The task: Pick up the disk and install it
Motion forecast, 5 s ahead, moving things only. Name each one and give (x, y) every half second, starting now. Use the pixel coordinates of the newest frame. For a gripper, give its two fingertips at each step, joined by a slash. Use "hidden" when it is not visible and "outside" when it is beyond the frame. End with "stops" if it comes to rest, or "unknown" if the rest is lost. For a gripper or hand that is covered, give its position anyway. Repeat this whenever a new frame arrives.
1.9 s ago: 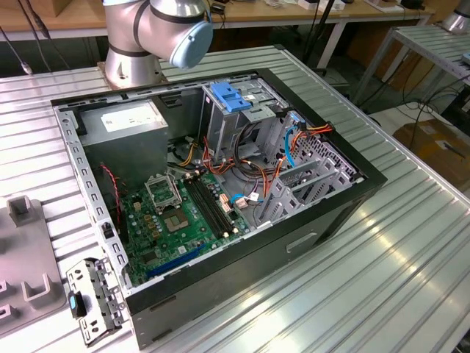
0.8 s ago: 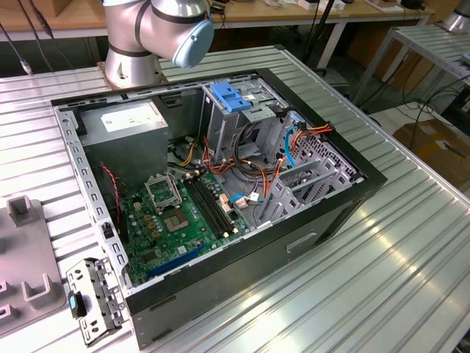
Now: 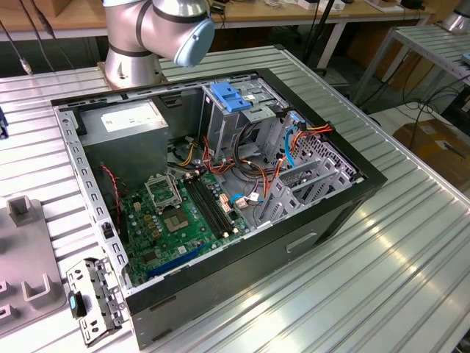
hard disk in blue caddy: (2, 122) (8, 105) (15, 89) (21, 72) (35, 67) (52, 64) (69, 62) (86, 60) (95, 61) (103, 63) (112, 65)
gripper: outside outside outside outside outside (5, 34)/(8, 48) (27, 32)/(32, 46) (47, 31)/(52, 44) (64, 29)/(70, 42) (70, 31)/(76, 44) (81, 39)/(88, 52)

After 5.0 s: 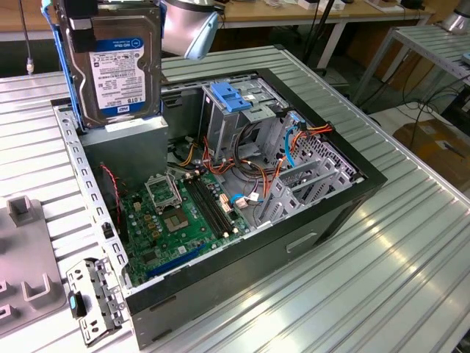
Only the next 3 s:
hard disk in blue caddy: (112, 65) (131, 64) (151, 62) (171, 61) (177, 60) (180, 59) (183, 59)
gripper: (81, 39)/(88, 52) (98, 40)/(106, 53) (116, 39)/(124, 51) (146, 38)/(155, 49) (159, 37)/(168, 48) stops

